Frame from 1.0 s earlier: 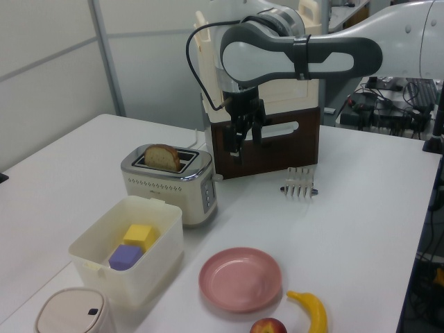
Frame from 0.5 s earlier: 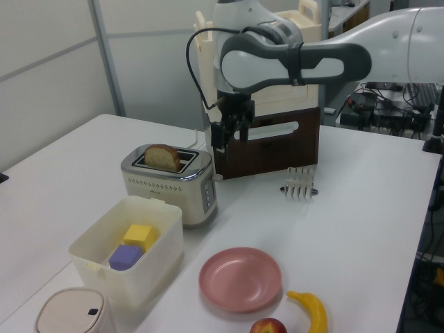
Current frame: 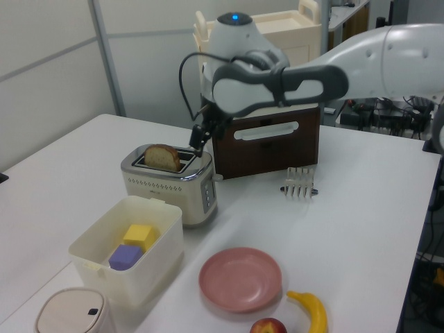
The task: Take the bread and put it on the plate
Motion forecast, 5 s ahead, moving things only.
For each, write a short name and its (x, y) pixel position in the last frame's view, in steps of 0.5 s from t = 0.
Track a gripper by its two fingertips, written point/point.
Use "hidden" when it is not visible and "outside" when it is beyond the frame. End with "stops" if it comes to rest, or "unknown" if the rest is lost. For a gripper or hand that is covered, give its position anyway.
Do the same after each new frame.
slice of bread: (163, 171) (163, 171) (163, 171) (162, 163) (167, 145) (170, 133) (189, 156) (210, 192) (231, 225) (248, 250) (248, 259)
gripper: (219, 139)/(200, 155) (195, 142)/(175, 157) (180, 150)/(171, 157) (174, 148)/(172, 149) (180, 126)/(178, 127) (184, 114)/(182, 114) (200, 135)/(198, 135) (214, 163)/(212, 164) (230, 193)/(229, 194) (242, 222)/(242, 224) (245, 223)/(243, 234)

